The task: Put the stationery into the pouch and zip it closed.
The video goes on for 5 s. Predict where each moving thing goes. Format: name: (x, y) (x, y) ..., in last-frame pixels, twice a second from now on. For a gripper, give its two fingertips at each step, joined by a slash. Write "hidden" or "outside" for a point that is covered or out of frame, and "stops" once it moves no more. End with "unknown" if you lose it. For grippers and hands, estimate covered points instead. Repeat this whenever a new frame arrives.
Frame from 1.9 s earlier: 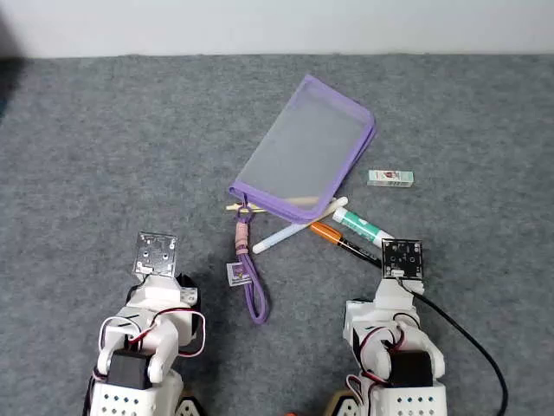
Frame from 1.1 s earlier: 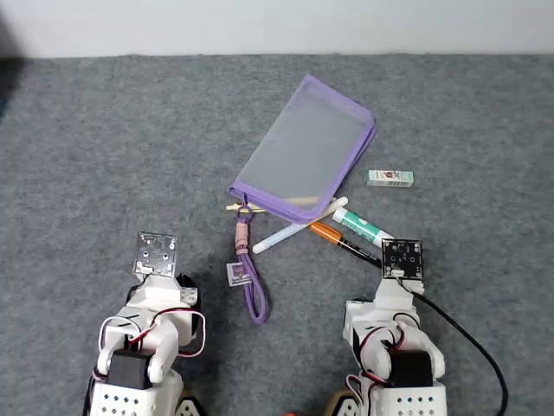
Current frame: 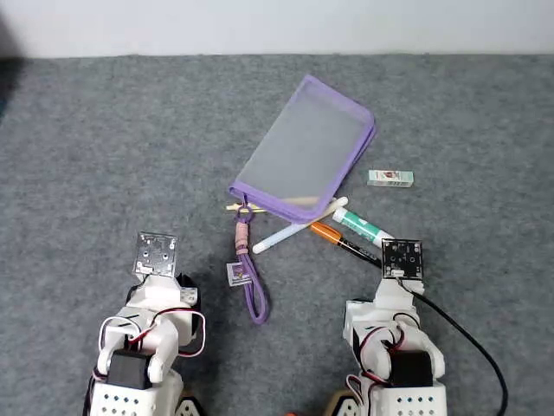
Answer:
purple mesh zipper pouch: (305, 150) (305, 150) (305, 150) (305, 150) (305, 150) (305, 150) (306, 151) (307, 153) (310, 158) (314, 170) (317, 183)
right gripper: (359, 301)/(365, 300) (357, 295)/(364, 293) (354, 234)/(363, 233) (313, 233)/(328, 228) (273, 232)/(293, 223) (232, 231)/(259, 218) (236, 237)/(256, 227) (239, 242)/(253, 235) (249, 248)/(258, 243) (266, 256)/(275, 251) (282, 263)/(290, 258)

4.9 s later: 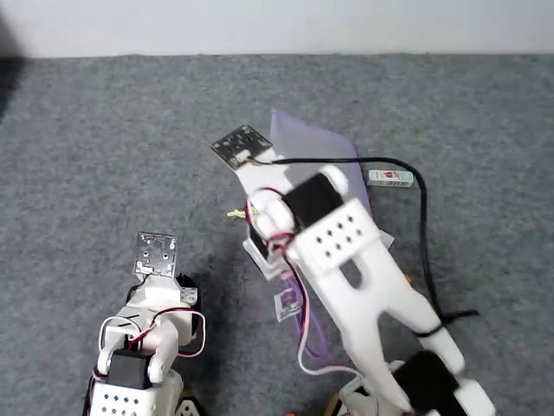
purple mesh zipper pouch: (317, 180) (317, 196) (318, 198) (315, 199) (314, 201) (314, 202) (313, 203) (314, 203) (312, 205) (309, 209) (304, 209)
left gripper: (178, 278)/(183, 278) (172, 243)/(178, 243) (208, 232)/(252, 243) (228, 228)/(267, 238) (226, 224)/(265, 233) (225, 220)/(263, 228) (224, 219)/(262, 227) (230, 231)/(266, 241) (232, 237)/(269, 249) (238, 242)/(272, 255) (237, 239)/(268, 257)

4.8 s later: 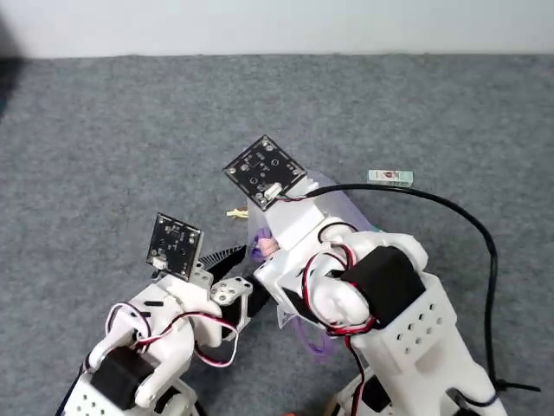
purple mesh zipper pouch: (306, 211) (300, 206) (297, 204) (300, 203) (305, 203) (290, 209) (299, 218) (297, 220) (269, 213) (220, 217) (165, 231)
left gripper: (246, 246)/(276, 263) (225, 227)/(255, 247) (220, 220)/(248, 238) (228, 221)/(246, 232) (239, 224)/(245, 226) (213, 221)/(220, 222) (228, 229)/(249, 239) (236, 220)/(270, 239) (210, 198)/(217, 206) (160, 213)/(167, 217) (110, 245)/(116, 248)
right gripper: (274, 262)/(284, 256) (267, 268)/(277, 261) (264, 269)/(274, 263) (265, 270)/(275, 264) (267, 272)/(276, 266) (320, 276)/(332, 270) (344, 280)/(356, 275) (344, 282)/(356, 277) (347, 276)/(362, 270) (365, 260)/(390, 251) (377, 244)/(403, 233)

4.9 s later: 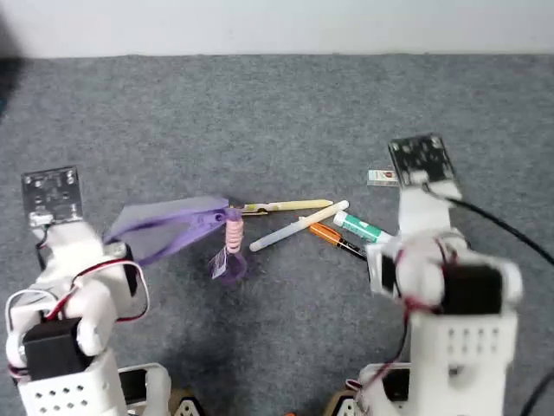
purple mesh zipper pouch: (164, 231) (165, 232) (165, 232) (165, 232) (165, 231) (161, 225) (157, 212) (152, 199) stops
green and white glue stick: (364, 230) (364, 230) (364, 230) (364, 230) (361, 233) (348, 218) (261, 186) (174, 154) (144, 158) (141, 176) hidden
left gripper: (108, 242)/(115, 244) (115, 258)/(121, 261) (115, 258)/(121, 261) (115, 258)/(121, 261) (114, 257)/(120, 259) (109, 248)/(115, 251) (104, 234)/(110, 237) (99, 220)/(105, 223) stops
right gripper: (381, 248)/(407, 237) (362, 228)/(388, 214) (351, 229)/(374, 214) (344, 231)/(364, 215) (349, 228)/(363, 220) (335, 210)/(350, 201) (243, 179)/(267, 168) (151, 148)/(183, 135) (120, 153)/(153, 139) (118, 173)/(149, 158) (128, 177)/(163, 154)

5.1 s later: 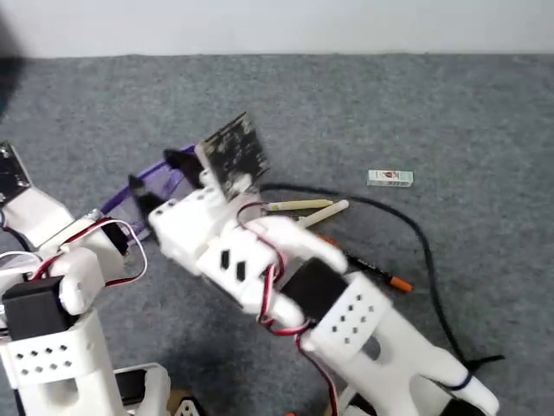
orange and black marker: (359, 263) hidden (359, 263) (356, 258) (349, 245) (325, 229) (234, 193) (153, 146) (134, 159) hidden hidden
right gripper: (131, 177)/(166, 152) (273, 187)/(309, 174) (319, 246)/(345, 228) (317, 245)/(338, 228) (316, 223)/(331, 212) (297, 201)/(309, 193) (203, 164)/(226, 151) (121, 110)/(149, 94) (104, 139)/(133, 120) (150, 152)/(189, 125) (232, 160)/(259, 144)

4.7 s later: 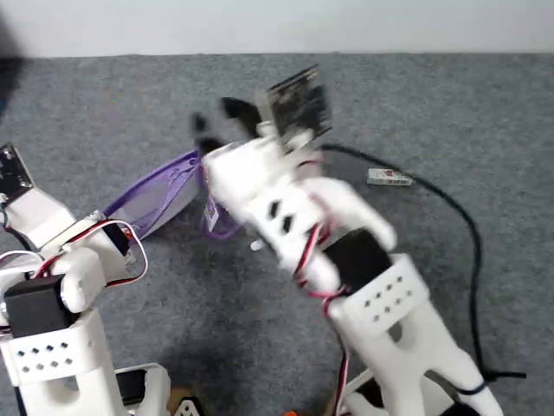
pale blue and cream pen: (299, 225) (299, 225) (299, 225) (297, 234) (301, 256) (299, 234) (221, 189) (141, 155) (122, 169) hidden hidden
right gripper: (197, 115)/(224, 101) (256, 191)/(282, 173) (287, 241)/(309, 218) (279, 250)/(294, 228) (281, 249)/(289, 239) (278, 217)/(289, 209) (200, 179)/(220, 166) (120, 153)/(147, 134) (102, 166)/(121, 150) (166, 185)/(187, 169) (231, 205)/(253, 188)

